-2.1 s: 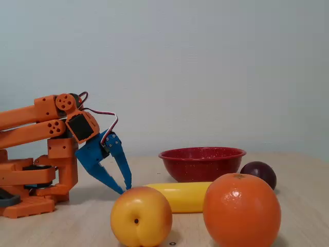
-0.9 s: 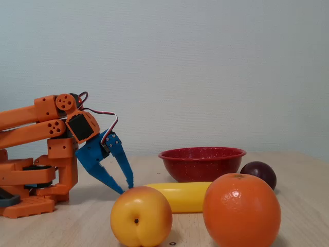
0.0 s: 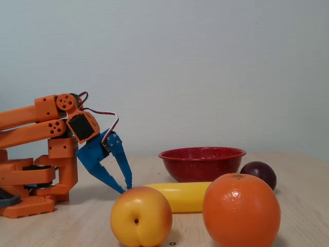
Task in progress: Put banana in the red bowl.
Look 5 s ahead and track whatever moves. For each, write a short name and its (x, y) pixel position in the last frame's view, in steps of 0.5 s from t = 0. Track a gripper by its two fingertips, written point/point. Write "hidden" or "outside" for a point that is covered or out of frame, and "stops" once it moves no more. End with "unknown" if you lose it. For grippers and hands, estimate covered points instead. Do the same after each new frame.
gripper: (122, 201)/(122, 201) (121, 200)/(122, 200) (128, 180)/(128, 180) (145, 161)/(145, 161) (147, 148)/(150, 147) (156, 171)/(169, 165) (168, 186)/(184, 174) (183, 205)/(194, 190) (190, 218)/(200, 201) (192, 215)/(201, 200) (191, 216)/(198, 203)

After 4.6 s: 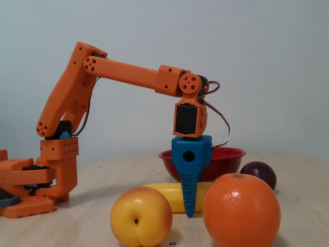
yellow banana: (192, 197) (190, 197) (187, 197) (186, 193) (193, 174) (199, 155) (192, 137) (175, 112) (175, 103) (188, 107) (195, 126)
gripper: (189, 214)/(198, 199) (192, 217)/(198, 206) (195, 218)/(199, 209) (181, 215)/(187, 207) (189, 201)/(193, 193) (201, 170)/(202, 165) (202, 132)/(203, 131) (177, 122)/(179, 121) (179, 113)/(180, 111) (197, 111)/(196, 108) (197, 137)/(197, 134)

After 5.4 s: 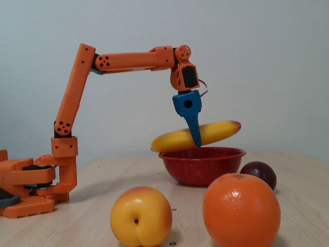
yellow banana: (195, 137) (193, 143) (191, 148) (186, 150) (181, 151) (177, 151) stops
gripper: (198, 147)/(199, 144) (203, 155)/(200, 152) (216, 153)/(211, 147) (226, 148)/(222, 144) (228, 144)/(228, 144) (225, 117)/(225, 117) (216, 103)/(216, 103) (200, 92)/(200, 92) (165, 144)/(165, 144) (149, 176)/(149, 176) (127, 199)/(127, 199)

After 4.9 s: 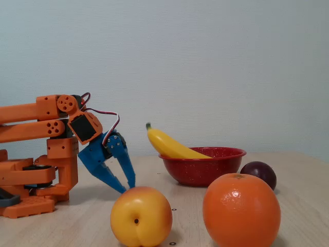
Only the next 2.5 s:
gripper: (130, 197)/(130, 197) (121, 201)/(121, 201) stops

